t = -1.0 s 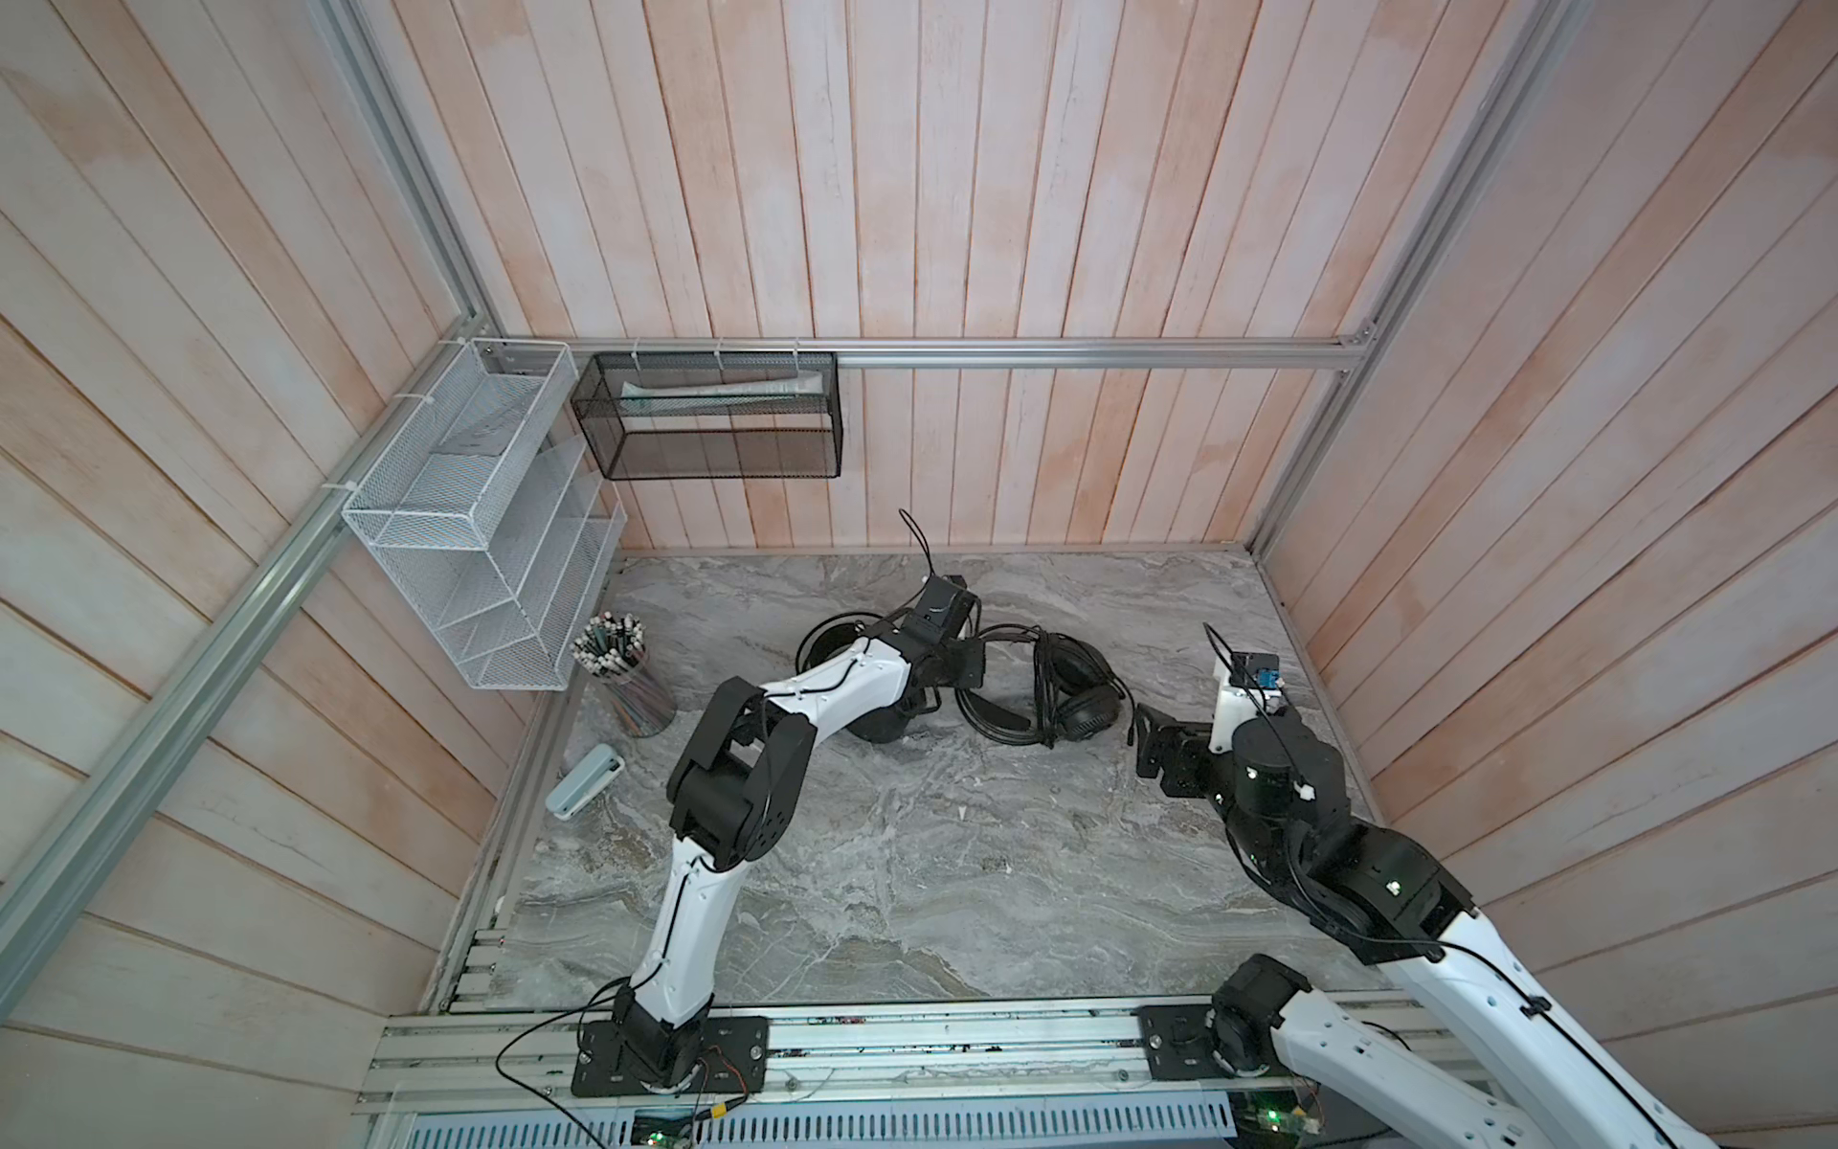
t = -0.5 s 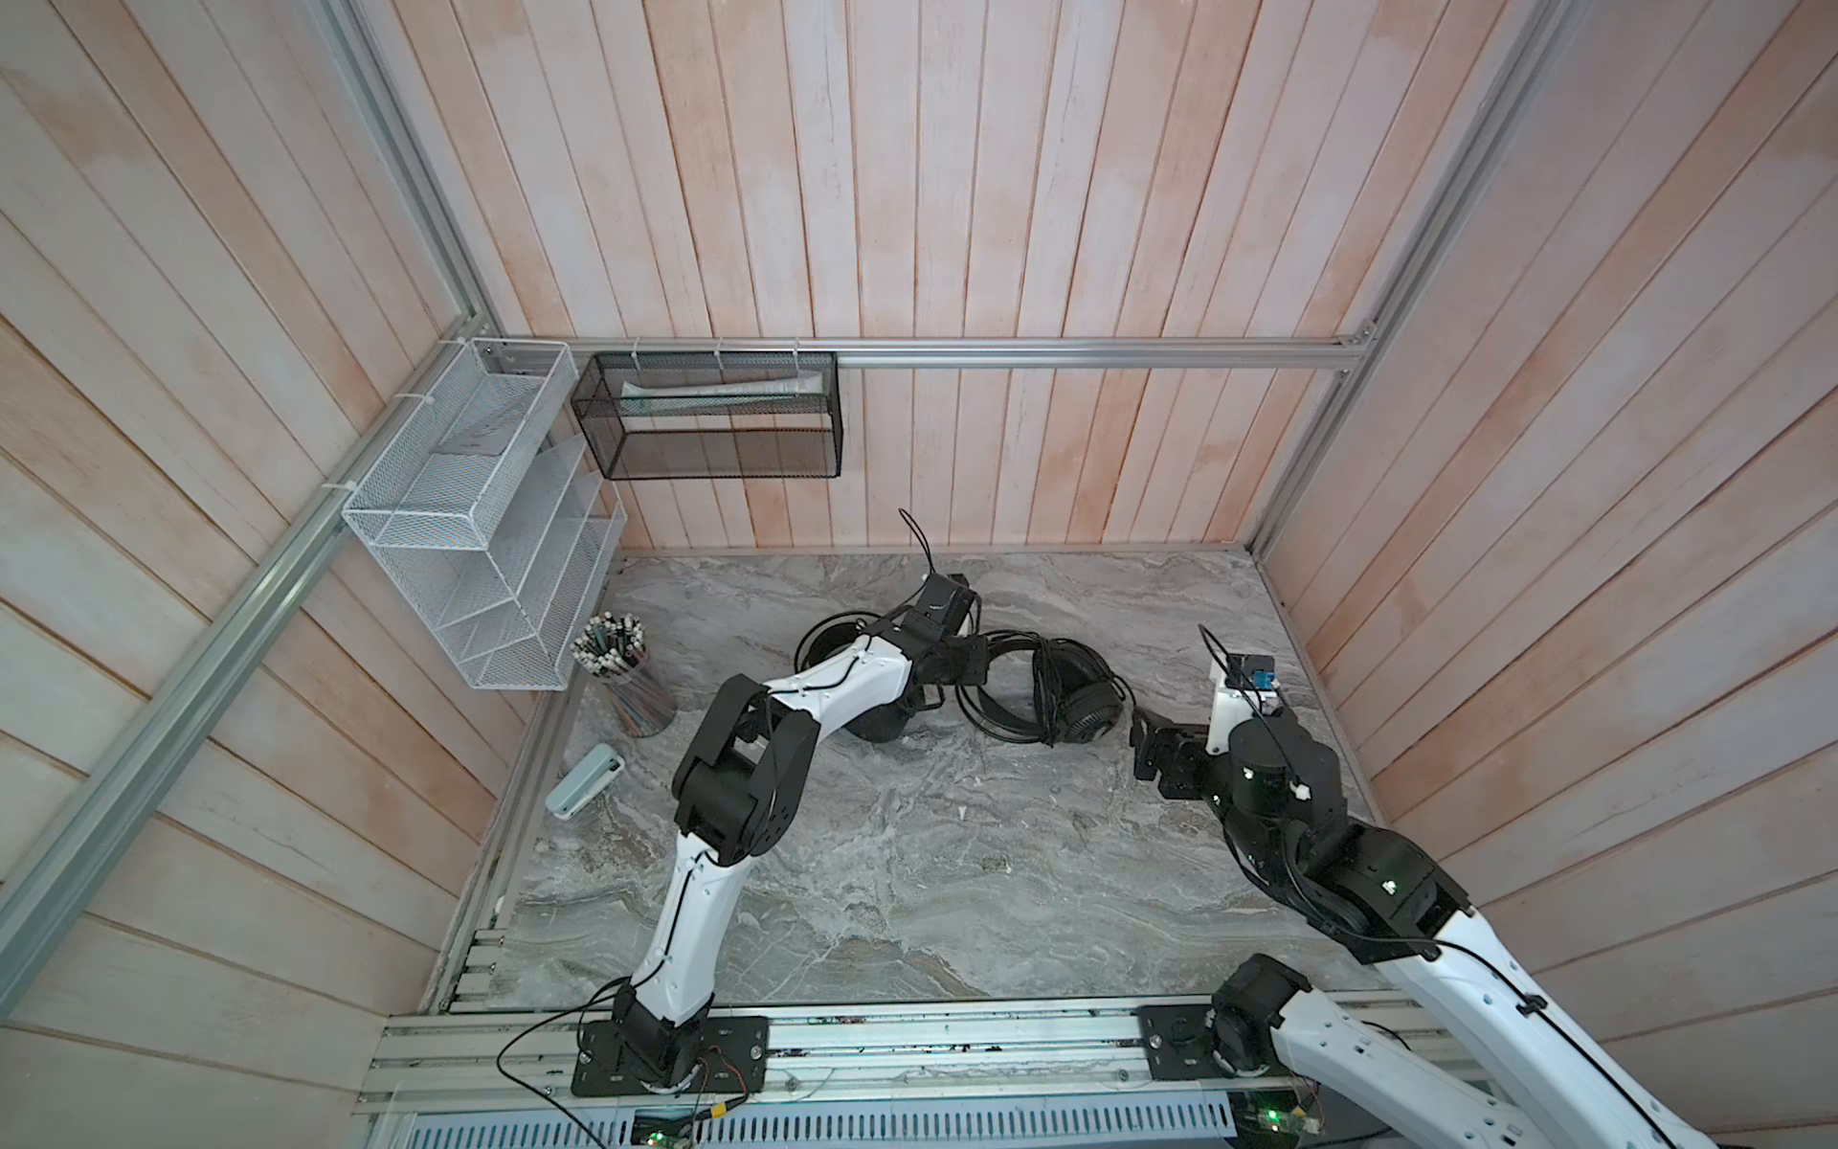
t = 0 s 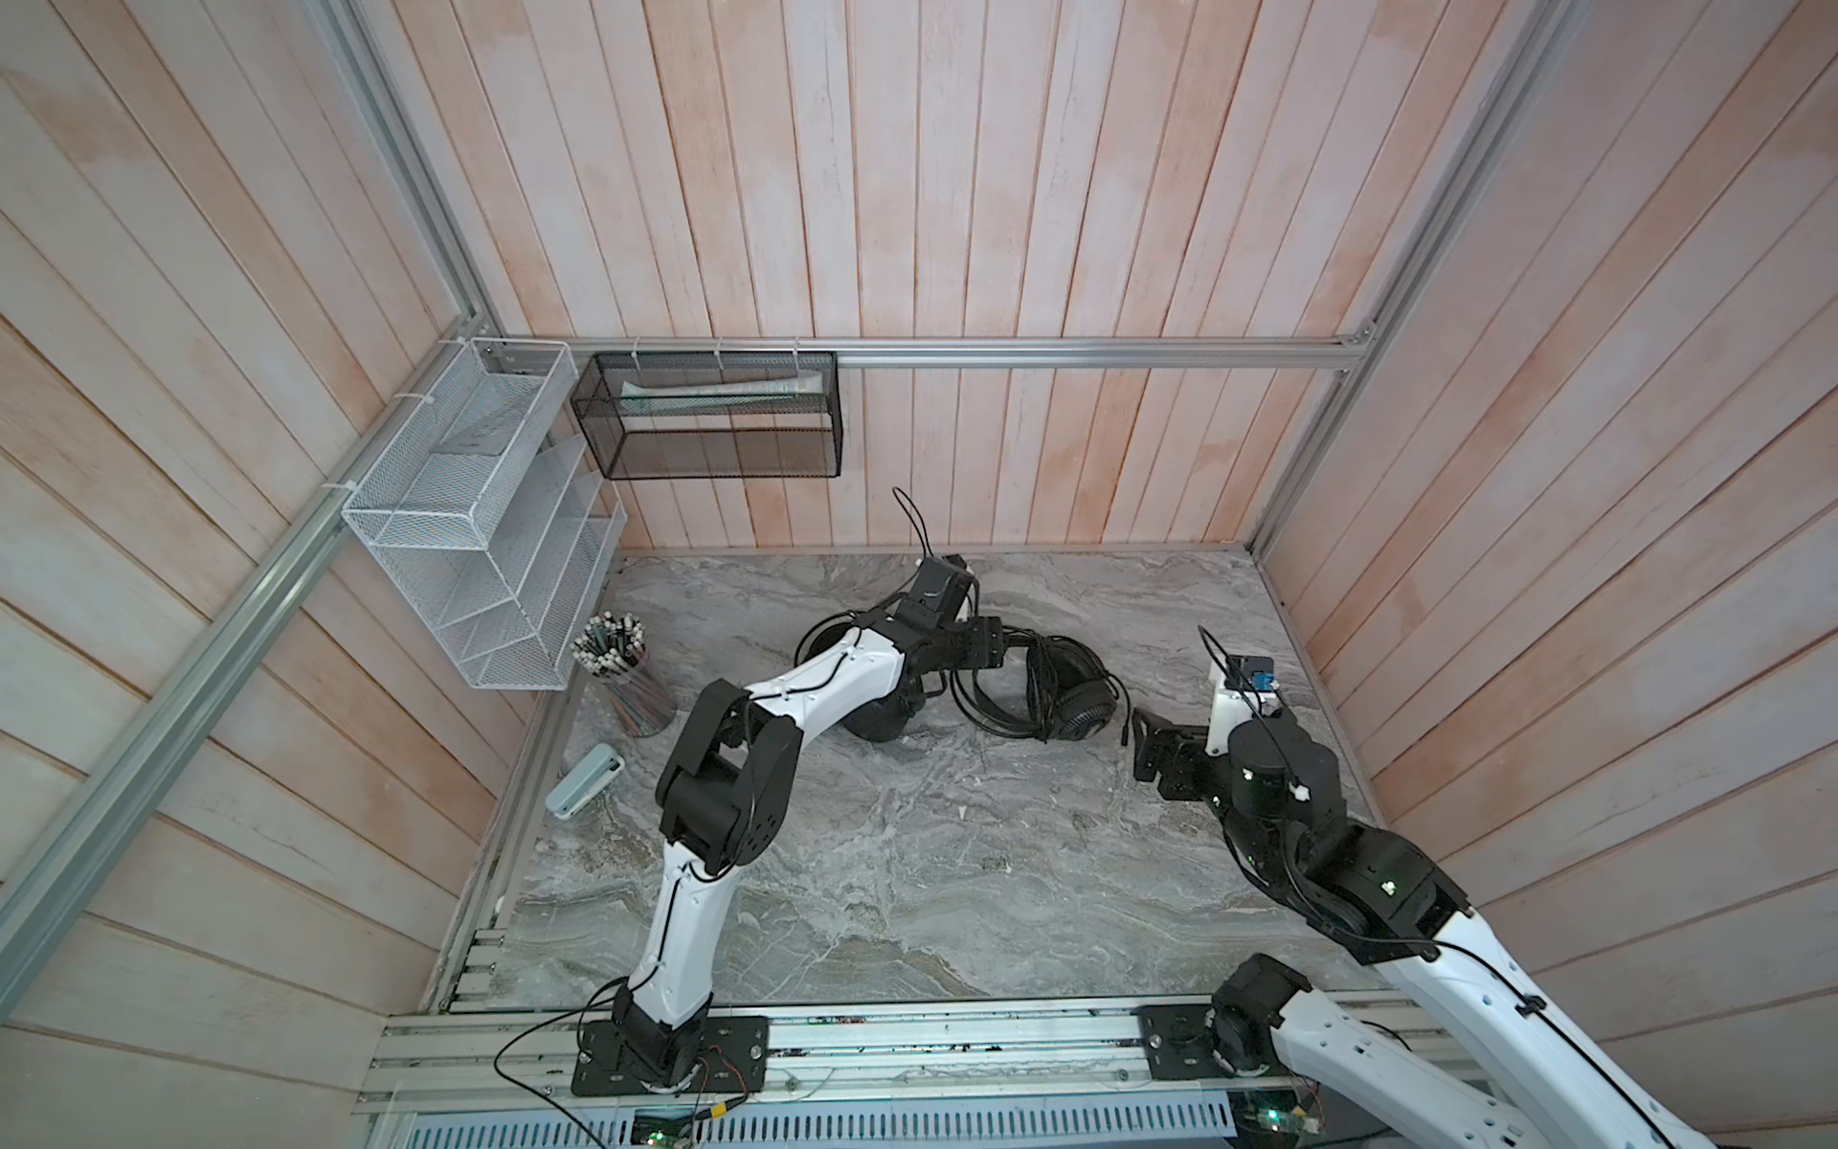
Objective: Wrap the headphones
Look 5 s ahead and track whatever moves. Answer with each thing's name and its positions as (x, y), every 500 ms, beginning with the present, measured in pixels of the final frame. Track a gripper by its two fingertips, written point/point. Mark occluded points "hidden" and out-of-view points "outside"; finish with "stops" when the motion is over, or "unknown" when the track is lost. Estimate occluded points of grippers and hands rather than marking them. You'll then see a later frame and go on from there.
left gripper: (999, 664)/(994, 623) (934, 573)/(860, 564) (851, 535)/(727, 554) (718, 672)/(617, 698) (702, 689)/(605, 716) (709, 690)/(616, 712) (721, 687)/(631, 704) stops
right gripper: (1137, 773)/(1137, 710) (1142, 777)/(1144, 713) (1148, 782)/(1153, 716) (1154, 787)/(1169, 718) (1161, 787)/(1177, 718) (1163, 789)/(1180, 720) (1161, 790)/(1179, 721) (1158, 790)/(1175, 721) (1150, 788)/(1169, 721) (1154, 750)/(1201, 722) (1182, 692)/(1268, 724)

